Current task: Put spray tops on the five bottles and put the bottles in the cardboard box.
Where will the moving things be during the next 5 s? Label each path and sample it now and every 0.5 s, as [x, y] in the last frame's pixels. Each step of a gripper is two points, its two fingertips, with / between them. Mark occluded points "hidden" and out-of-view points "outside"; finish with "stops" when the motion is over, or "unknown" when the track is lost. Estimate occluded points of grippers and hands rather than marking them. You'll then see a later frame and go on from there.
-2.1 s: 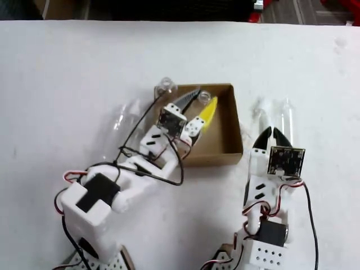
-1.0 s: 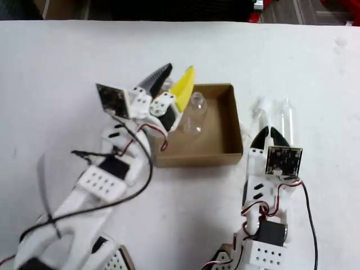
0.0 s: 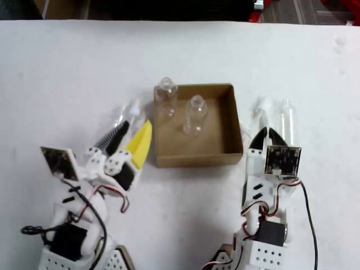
left gripper: [128, 121]/[149, 120] [130, 123]/[152, 123] [132, 123]/[153, 124] [132, 123]/[153, 124] [128, 120]/[149, 122] [127, 120]/[148, 121] [127, 120]/[148, 121] [127, 120]/[148, 121] [127, 119]/[148, 120] [127, 119]/[148, 120] [103, 111]/[125, 109]
right gripper: [266, 127]/[270, 128] [263, 126]/[266, 127] [258, 125]/[262, 126] [253, 124]/[256, 125] [251, 124]/[255, 124] [251, 124]/[255, 124] [251, 124]/[255, 124] [250, 124]/[254, 124] [250, 124]/[254, 124] [259, 125]/[263, 125] [259, 125]/[263, 125]

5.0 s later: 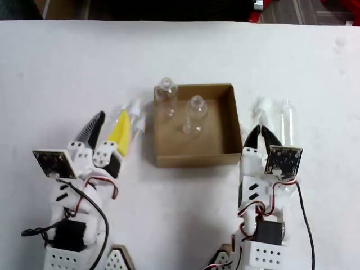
white spray top with tube: [129, 124] [129, 124] [129, 124] [129, 124] [129, 124] [129, 124] [129, 124] [130, 125] [133, 129] stops
white spray top with tube: [134, 139] [134, 139] [134, 139] [134, 139] [134, 139] [134, 139] [134, 139] [134, 139] [143, 143] [146, 145] [146, 145]
left gripper: [103, 111]/[125, 109] [98, 113]/[120, 110] [81, 107]/[100, 106] [72, 96]/[89, 96] [79, 80]/[98, 81] [97, 90]/[116, 92] [110, 97]/[131, 100] [110, 105]/[130, 110] [113, 106]/[127, 109] [114, 106]/[126, 109] [113, 102]/[125, 105]

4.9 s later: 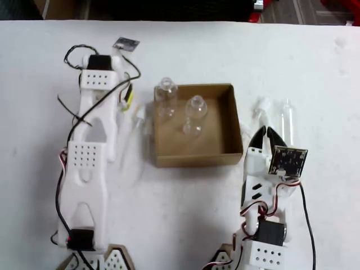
clear plastic bottle: [112, 134] [107, 118] [101, 125] [102, 144] [125, 145] [158, 137] [175, 130] [176, 131] [173, 139] stops
left gripper: [114, 106]/[125, 109] [110, 88]/[122, 90] [100, 91]/[114, 93] [104, 103]/[119, 105] [124, 111]/[139, 116] [151, 111]/[166, 118] [168, 107]/[182, 115] [171, 109]/[185, 117] [169, 121]/[182, 128] stops

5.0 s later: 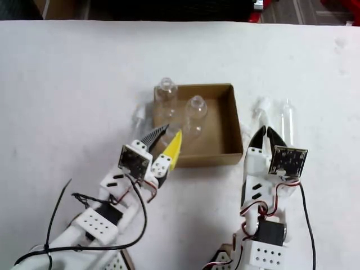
left gripper: [169, 124]/[181, 130] [170, 125]/[187, 133] [169, 124]/[189, 133] [144, 116]/[165, 121] [108, 108]/[130, 108] [101, 108]/[123, 107] [95, 108]/[117, 107] [91, 108]/[113, 107] stops
right gripper: [265, 125]/[269, 127] [265, 125]/[269, 127] [265, 125]/[269, 127] [265, 125]/[269, 127] [258, 125]/[264, 125] [240, 124]/[251, 122] [223, 122]/[239, 119] [207, 123]/[227, 118] [196, 126]/[217, 118] [186, 130]/[209, 119] [181, 133]/[202, 122]

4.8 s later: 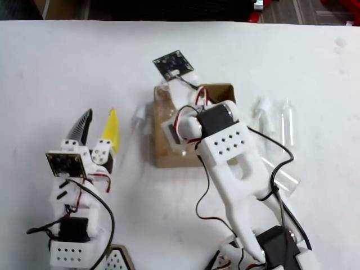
clear plastic bottle: [178, 141] [177, 141] [175, 141] [173, 141] [168, 141] stops
right gripper: [183, 132]/[205, 121] [178, 134]/[199, 123] [177, 133]/[198, 122] [176, 132]/[198, 122] [171, 134]/[193, 123] [182, 130]/[205, 120] [247, 109]/[272, 107] [292, 114]/[318, 118] [292, 93]/[315, 98] [285, 93]/[306, 98] [280, 100]/[299, 104]

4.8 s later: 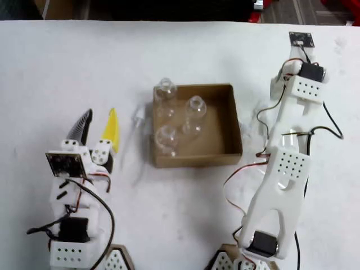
clear plastic bottle: [287, 127] [287, 127] [287, 127] [287, 127] [287, 127] [287, 126] [284, 125] [284, 118] [297, 106] [297, 101] [278, 106]
right gripper: [280, 100]/[299, 104] [281, 101]/[299, 104] [283, 103]/[299, 105] [281, 105]/[295, 104] [280, 106]/[292, 104] [281, 106]/[293, 104] [282, 104]/[293, 102] [285, 95]/[296, 93] [305, 79]/[316, 80] [308, 74]/[319, 76] [294, 87]/[307, 90]

